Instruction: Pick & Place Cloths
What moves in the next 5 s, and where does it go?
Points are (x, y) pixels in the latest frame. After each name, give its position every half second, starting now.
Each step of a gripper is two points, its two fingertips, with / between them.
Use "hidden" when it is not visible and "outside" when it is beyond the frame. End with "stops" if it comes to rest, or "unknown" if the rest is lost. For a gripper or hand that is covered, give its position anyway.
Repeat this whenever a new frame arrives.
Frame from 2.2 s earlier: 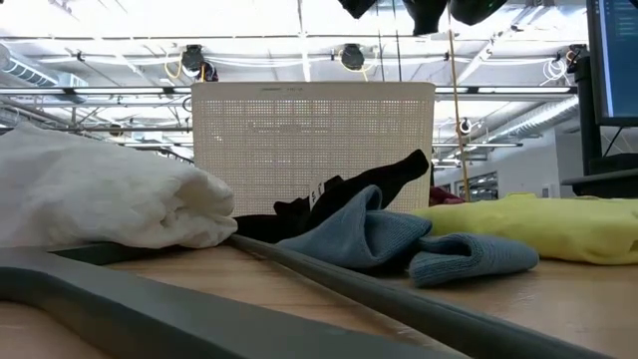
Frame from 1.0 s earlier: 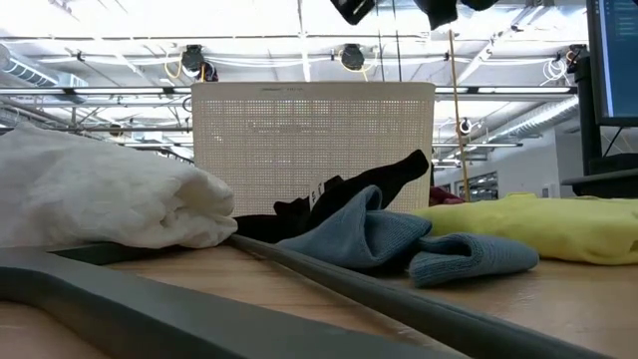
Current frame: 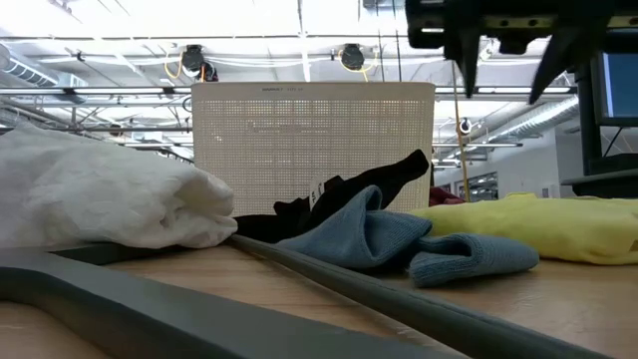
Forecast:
blue sock: (401, 242) (401, 242) (401, 242) (401, 242) (396, 242) (378, 239) (381, 224) (373, 145) (331, 59) (322, 39) (320, 35)
black garment with white tag: (341, 209) (341, 209) (341, 209) (341, 209) (339, 212) (335, 213) (342, 215) (354, 220) (360, 222) stops
robot's right gripper: (535, 88)/(476, 86) (503, 60)/(441, 63) (463, 109)/(404, 119) (461, 214)/(418, 216) (471, 265)/(435, 261) (503, 325)/(482, 318) (525, 281)/(524, 281) outside outside outside outside

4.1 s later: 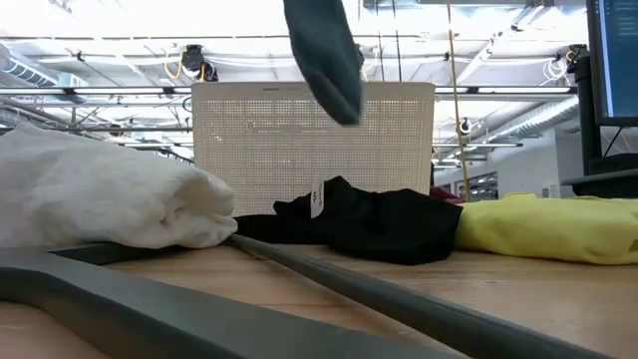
blue sock: (323, 42) (321, 38) (320, 34) (318, 30) (334, 27) (351, 23) (356, 19) (291, 8) hidden hidden hidden

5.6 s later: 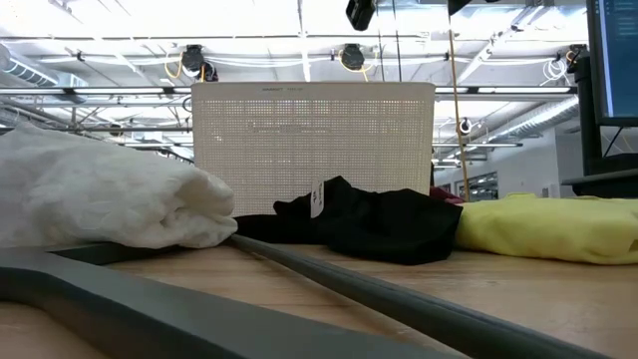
light grey cloth: hidden hidden hidden hidden hidden hidden hidden hidden hidden (628, 237) (596, 97)
robot's right gripper: outside outside outside (526, 72)/(499, 103) outside outside outside outside outside outside outside

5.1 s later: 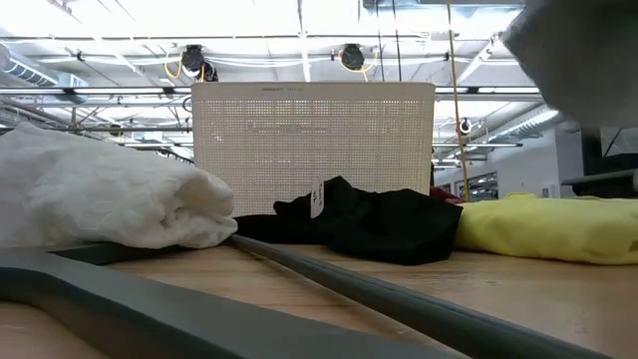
light grey cloth: (588, 62) hidden hidden (386, 10) (389, 8) (391, 6) (385, 6) (358, 5) (358, 9) stops

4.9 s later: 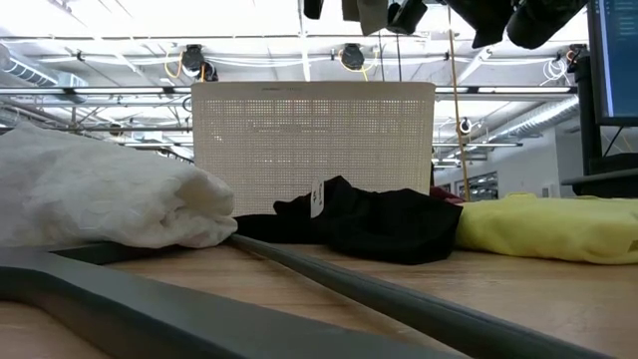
light grey cloth: (367, 9) (338, 10) (283, 6) (217, 5) (168, 34) (143, 79) (133, 106) hidden hidden hidden hidden
robot's left gripper: outside outside outside outside (178, 24)/(179, 24) (136, 95)/(137, 95) (145, 130)/(148, 130) (141, 137)/(153, 138) (134, 136)/(161, 138) (159, 95)/(178, 88) (199, 6)/outside

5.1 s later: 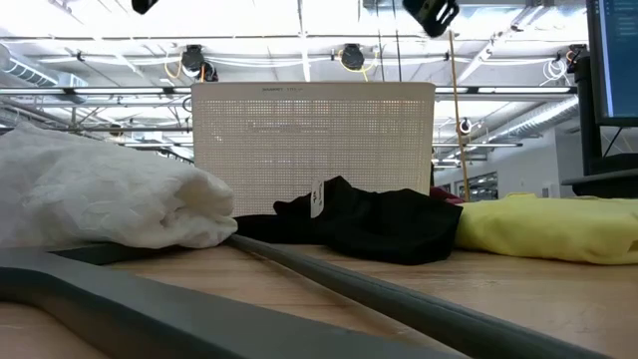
black garment with white tag: (361, 222) (361, 222) (361, 222) (361, 222) (361, 223) (361, 229) (390, 237) (370, 177) (318, 91) (317, 37) (330, 19)
robot's right gripper: outside (377, 20)/(377, 20) (366, 105)/(367, 106) (358, 114)/(368, 133) (341, 181)/(357, 188) (357, 267)/(375, 266) (387, 288)/(388, 288) (360, 135)/(360, 135) outside outside outside

